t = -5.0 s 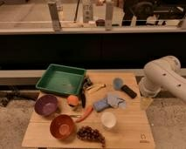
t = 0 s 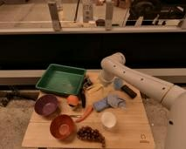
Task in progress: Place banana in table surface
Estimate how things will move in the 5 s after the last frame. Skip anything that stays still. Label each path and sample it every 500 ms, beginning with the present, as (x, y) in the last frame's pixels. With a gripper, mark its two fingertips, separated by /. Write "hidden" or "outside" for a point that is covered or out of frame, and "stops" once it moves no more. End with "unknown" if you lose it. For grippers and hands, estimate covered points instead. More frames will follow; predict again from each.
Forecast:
robot's right gripper: (104, 94)/(97, 78) (103, 94)/(96, 78) (102, 93)/(96, 77) (101, 92)/(95, 77) stops

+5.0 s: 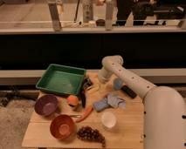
yellow banana: (96, 88) (96, 87) (96, 86) (97, 86) (97, 85) (97, 85) (97, 84) (97, 84) (97, 83) stops
dark patterned toy: (87, 83) (88, 84) (88, 84) (88, 84) (89, 84) (89, 84) (89, 84) (90, 84) stops
robot's right gripper: (100, 91)/(94, 77) (99, 92)/(93, 78) (99, 92)/(94, 78) (99, 92)/(94, 78) (98, 93)/(93, 79) (97, 93)/(93, 80) (95, 89)/(94, 84) (95, 83)/(95, 82) (96, 79)/(96, 78) stops

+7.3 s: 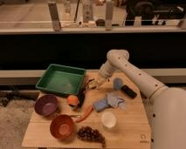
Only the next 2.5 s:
yellow banana: (98, 83) (99, 81) (99, 80) (100, 79) (101, 77) (101, 75)
robot's right gripper: (98, 80)/(97, 79) (98, 79)/(98, 78) (99, 77)/(98, 76) (99, 77)/(99, 76) (100, 75)/(100, 74) (100, 72)/(100, 71)

